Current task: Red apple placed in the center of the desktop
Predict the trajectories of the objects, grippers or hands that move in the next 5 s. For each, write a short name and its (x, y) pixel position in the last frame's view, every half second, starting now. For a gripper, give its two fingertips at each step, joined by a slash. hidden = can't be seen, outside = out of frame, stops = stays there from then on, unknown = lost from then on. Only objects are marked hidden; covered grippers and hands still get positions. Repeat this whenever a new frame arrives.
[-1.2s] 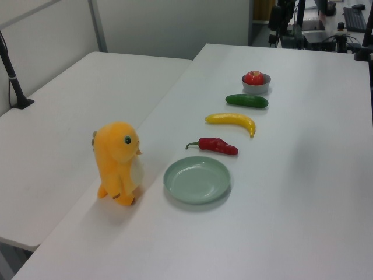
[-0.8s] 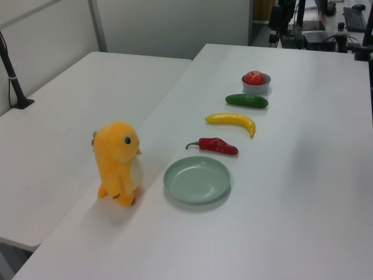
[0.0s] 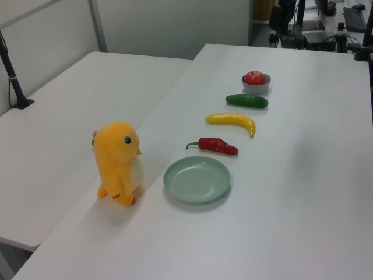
red apple: (254, 80) (254, 80) (254, 80) (254, 80) (254, 80) (254, 80) (254, 80) (254, 80) (254, 80) (253, 73) (255, 61)
gripper: (282, 34)/(273, 41) (281, 34)/(277, 43) (273, 24)/(267, 33) (261, 38)/(254, 47) (254, 58)/(247, 68) (256, 66)/(249, 77) (258, 72)/(252, 82) (258, 74)/(253, 83) (257, 73)/(253, 82) (257, 69)/(252, 78) (258, 52)/(254, 61)

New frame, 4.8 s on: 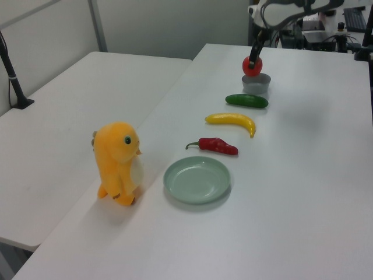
red apple: (252, 66) (263, 48) (300, 62) (324, 93) (312, 114) (301, 121) (301, 122) (304, 123) stops
gripper: (256, 59)/(251, 67) (266, 40)/(263, 48) (300, 54)/(302, 61) (321, 86)/(326, 93) (313, 106)/(316, 116) (301, 113)/(302, 124) (302, 112)/(302, 124) (303, 102)/(302, 116) (298, 52)/(294, 64) (300, 26)/(290, 35) (284, 35)/(276, 44)

